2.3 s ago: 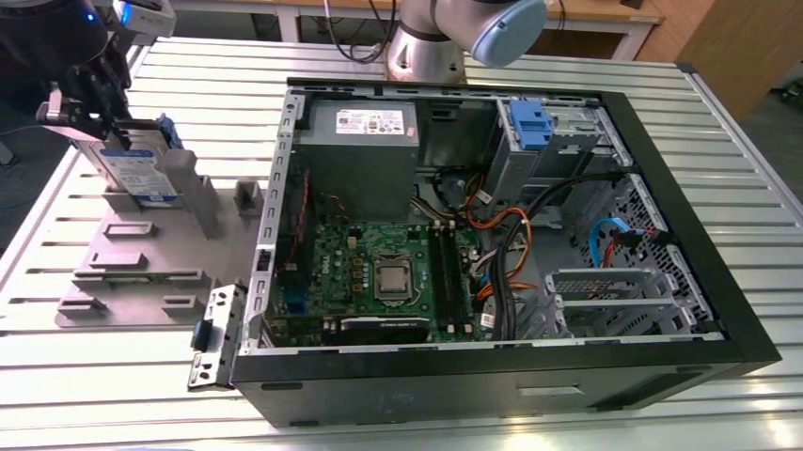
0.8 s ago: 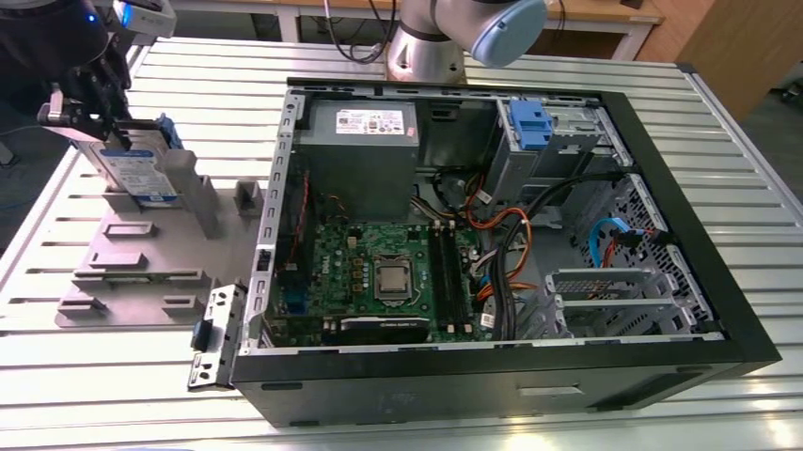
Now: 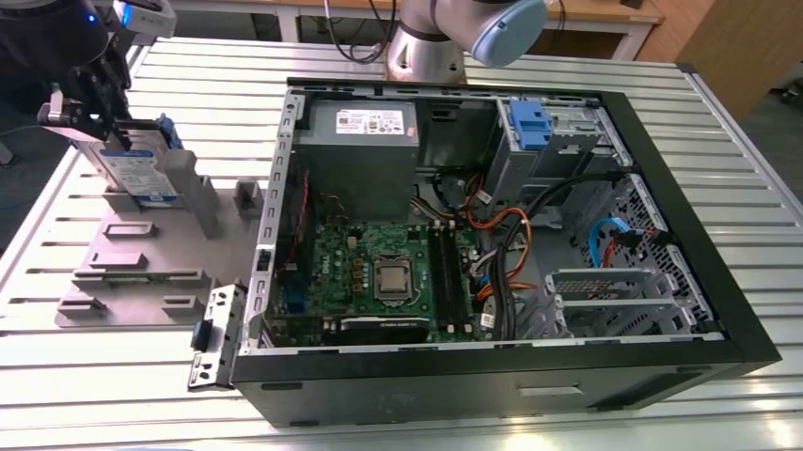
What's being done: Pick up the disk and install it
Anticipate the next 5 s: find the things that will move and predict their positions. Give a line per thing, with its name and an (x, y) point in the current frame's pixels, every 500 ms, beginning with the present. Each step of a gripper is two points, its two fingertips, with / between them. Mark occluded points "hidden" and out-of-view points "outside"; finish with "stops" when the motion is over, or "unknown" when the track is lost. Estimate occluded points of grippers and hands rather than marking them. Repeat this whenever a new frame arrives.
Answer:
gripper: (134, 152)/(128, 169) (134, 152)/(128, 169) (130, 146)/(124, 163) (130, 145)/(123, 162) (129, 145)/(123, 161) (129, 145)/(123, 161) (129, 145)/(123, 161) (129, 144)/(122, 161) (128, 143)/(121, 160) (128, 143)/(121, 159) (123, 135)/(116, 152)

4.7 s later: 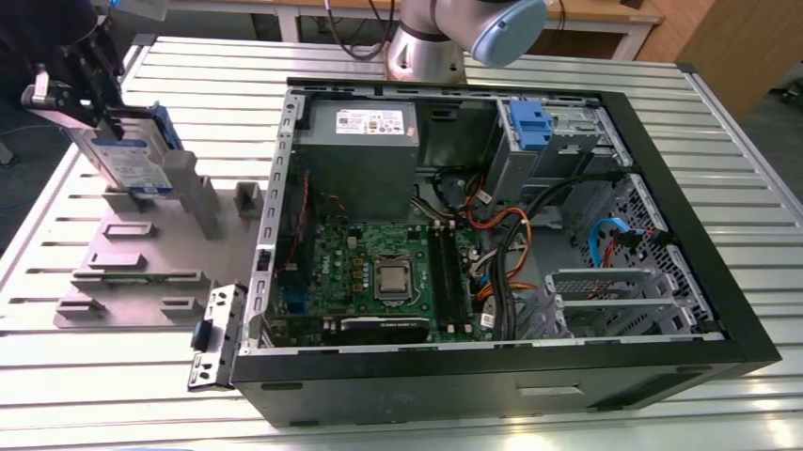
hard disk in blue caddy: (137, 155) (134, 151) (130, 147) (128, 142) (126, 138) (124, 133) (118, 123) (109, 105) (100, 89) (92, 76) (85, 64)
gripper: (126, 140)/(119, 157) (121, 131)/(114, 148) (120, 130)/(113, 147) (120, 130)/(113, 147) (120, 129)/(112, 146) (114, 119)/(106, 136) (104, 103)/(96, 120) (93, 85)/(84, 102) (81, 65)/(71, 83) (72, 49)/(61, 66) (65, 38)/(54, 55)

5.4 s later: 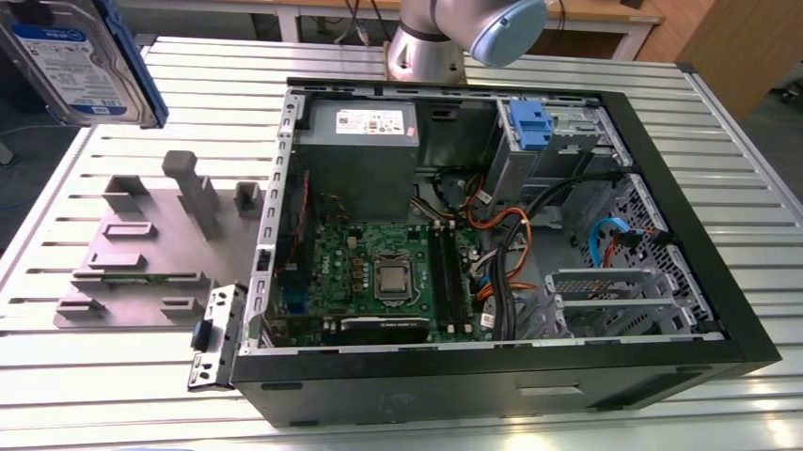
hard disk in blue caddy: (82, 59) (80, 55) (79, 54) (79, 54) (76, 48) (73, 43) (70, 37) (68, 34) (67, 32) stops
gripper: (61, 31)/(50, 48) (58, 26)/(46, 43) (58, 26)/(46, 43) (57, 24)/(45, 42) (54, 20)/(42, 37) (49, 11)/(37, 28) (44, 3)/(32, 20) outside/(29, 16) outside/(28, 15) outside/(26, 11) outside/(22, 6)

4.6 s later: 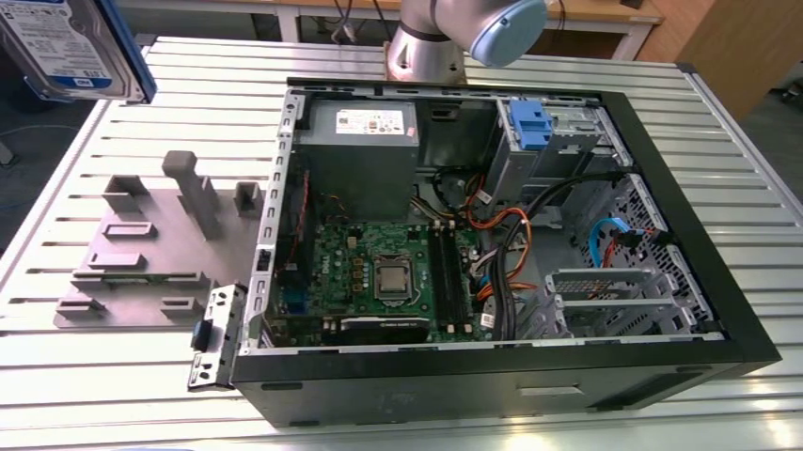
hard disk in blue caddy: (65, 29) (64, 27) (63, 25) (63, 23) (62, 20) (62, 20) (64, 20) (66, 20) (66, 20) (74, 20) (84, 19)
gripper: outside/(25, 10) outside/(22, 5) outside/(19, 0) outside outside outside outside outside outside outside outside

